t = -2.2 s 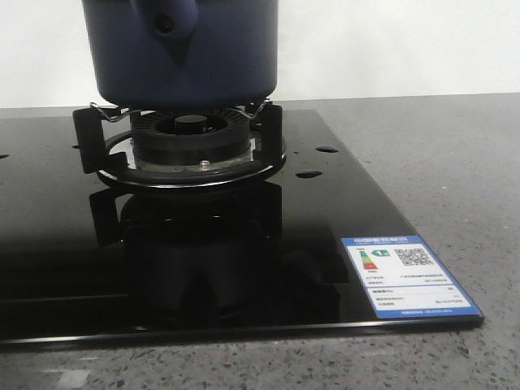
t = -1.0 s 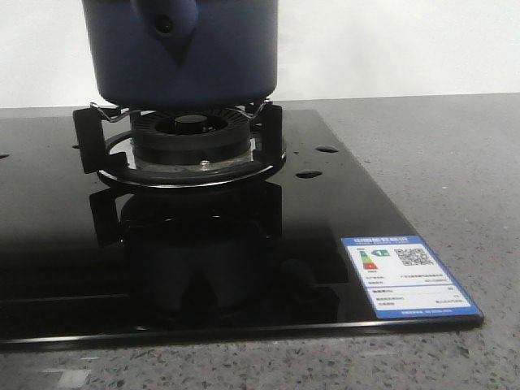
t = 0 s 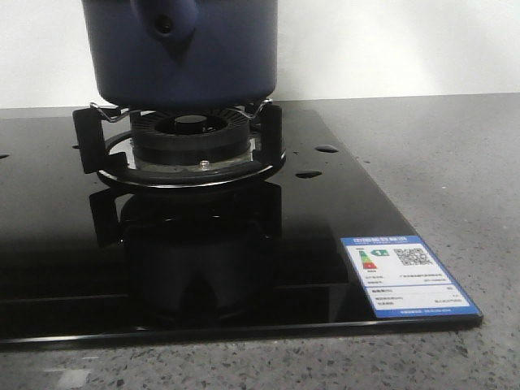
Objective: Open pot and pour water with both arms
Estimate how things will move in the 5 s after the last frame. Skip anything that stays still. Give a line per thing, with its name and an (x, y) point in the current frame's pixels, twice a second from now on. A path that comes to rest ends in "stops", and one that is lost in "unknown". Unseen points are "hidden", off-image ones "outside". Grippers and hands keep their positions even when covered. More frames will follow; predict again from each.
light blue cup: hidden hidden hidden (517, 108) (517, 117) (517, 119) (518, 134) stops

